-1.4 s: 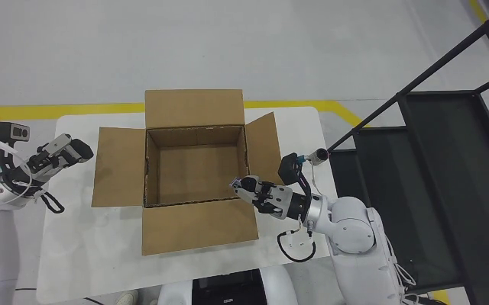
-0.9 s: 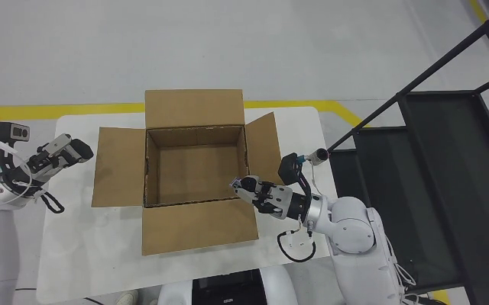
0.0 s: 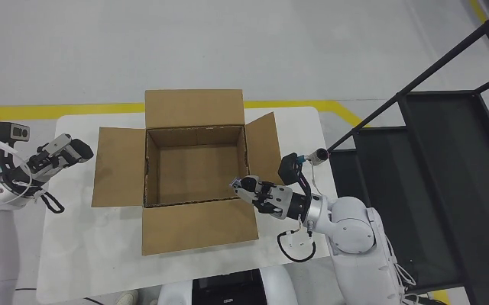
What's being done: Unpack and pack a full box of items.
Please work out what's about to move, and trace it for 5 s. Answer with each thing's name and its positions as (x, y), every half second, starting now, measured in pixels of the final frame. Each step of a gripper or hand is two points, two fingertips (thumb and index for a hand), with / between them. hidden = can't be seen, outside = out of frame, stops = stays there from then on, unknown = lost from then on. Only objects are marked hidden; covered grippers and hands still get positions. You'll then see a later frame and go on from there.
small metal bracket: (235, 184) (270, 189) (305, 194) (323, 201) (316, 209) (308, 218) (307, 216) (307, 216) (307, 216) (307, 216) (304, 213)
robot's right gripper: (236, 190)/(237, 188) (243, 184)/(244, 183) (290, 185)/(291, 184) (324, 222)/(326, 221) (312, 226)/(313, 225) (311, 222)/(312, 222) (301, 223)/(325, 212) (313, 210)/(342, 201) (294, 232)/(325, 215) (300, 222)/(313, 216) (307, 216)/(308, 216)

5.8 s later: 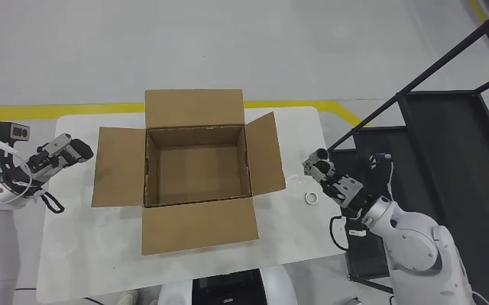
small metal bracket: (307, 165) (262, 168) (217, 171) (213, 180) (230, 190) stops
robot's right gripper: (309, 167)/(310, 167) (230, 159)/(231, 158) (199, 177)/(200, 176) (204, 170)/(208, 166) (220, 172)/(248, 138) (313, 164)/(351, 148) (312, 193)/(348, 185) (313, 200)/(338, 198) (310, 198)/(326, 197) (307, 198)/(319, 197) (313, 190)/(314, 190)

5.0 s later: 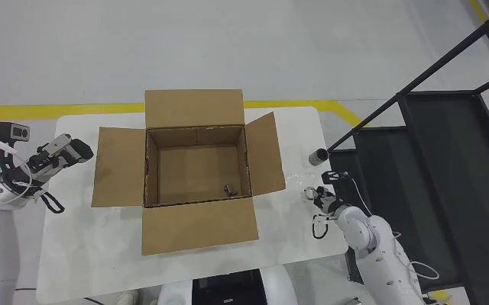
white ring: (309, 194) (270, 172) (230, 164) (207, 177) (213, 177) (215, 181) stops
gray metal cylinder: (318, 156) (318, 156) (318, 156) (318, 156) (318, 156) (318, 156) (318, 156) (318, 156) (317, 157) (316, 157) (314, 141)
robot's right gripper: (313, 192)/(313, 192) (309, 158)/(309, 158) (223, 159)/(223, 158) (209, 174)/(213, 168) (227, 154)/(264, 123) (309, 139)/(353, 129) (307, 161)/(345, 158) (299, 159)/(335, 156) (301, 156)/(338, 155) (305, 151)/(330, 153) (305, 144)/(318, 144)

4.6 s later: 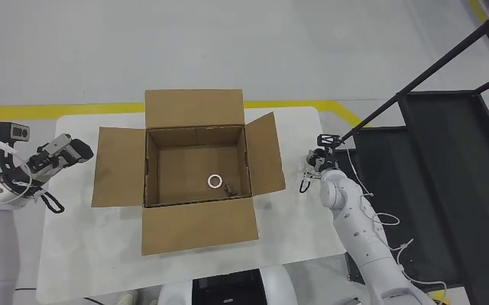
gray metal cylinder: (316, 157) (313, 135) (276, 122) (203, 175) (183, 176) (182, 171) (183, 169) (185, 167) stops
robot's left gripper: (91, 144)/(65, 137) (91, 144)/(65, 137) (91, 144)/(65, 137) (91, 144)/(65, 137) (91, 144)/(65, 137) (91, 144)/(65, 137) (91, 144)/(65, 137) (91, 144)/(65, 137) (91, 144)/(65, 137) (85, 149)/(79, 138) (115, 140)/(103, 132)
robot's right gripper: (309, 151)/(324, 152) (305, 135)/(319, 134) (265, 118)/(281, 108) (182, 184)/(193, 168) (176, 174)/(184, 159) (174, 173)/(182, 159) (174, 177)/(187, 152) (163, 173)/(188, 133) (214, 168)/(237, 149) (282, 151)/(299, 143) (260, 175)/(279, 168)

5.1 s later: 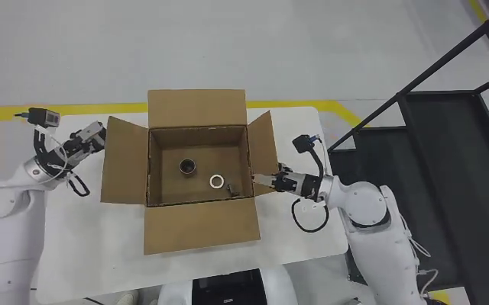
cardboard box: (199, 166) (199, 166) (199, 166) (199, 166) (199, 166) (199, 163) (198, 157) stops
robot's left gripper: (115, 132)/(98, 125) (163, 128)/(145, 118) (183, 148)/(176, 137) (174, 137)/(158, 125) (143, 129)/(117, 119) (133, 134)/(107, 125) (135, 137)/(109, 128) (137, 139)/(111, 130) (125, 124)/(105, 111) (121, 122)/(106, 109) (121, 122)/(107, 109)
robot's right gripper: (253, 179)/(271, 171) (222, 198)/(240, 185) (210, 213)/(232, 196) (218, 202)/(238, 185) (249, 242)/(269, 225) (233, 251)/(246, 233) (225, 206)/(237, 195) (215, 199)/(233, 192) (215, 187)/(233, 178) (208, 182)/(229, 176) (209, 178)/(229, 172)

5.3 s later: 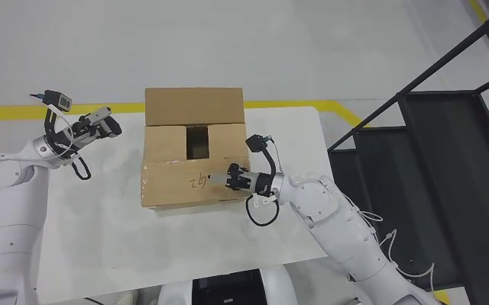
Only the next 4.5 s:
robot's left gripper: (121, 122)/(107, 109) (135, 110)/(127, 100) (144, 101)/(142, 93) (142, 87)/(123, 74) (154, 114)/(124, 98) (165, 150)/(144, 130) (164, 155)/(150, 136) (162, 154)/(155, 140) stops
robot's right gripper: (209, 178)/(229, 172) (209, 178)/(229, 172) (209, 178)/(229, 172) (209, 178)/(229, 172) (209, 178)/(229, 172) (209, 178)/(229, 172) (209, 178)/(229, 172) (209, 178)/(229, 172) (209, 178)/(229, 172) (262, 146)/(275, 155)

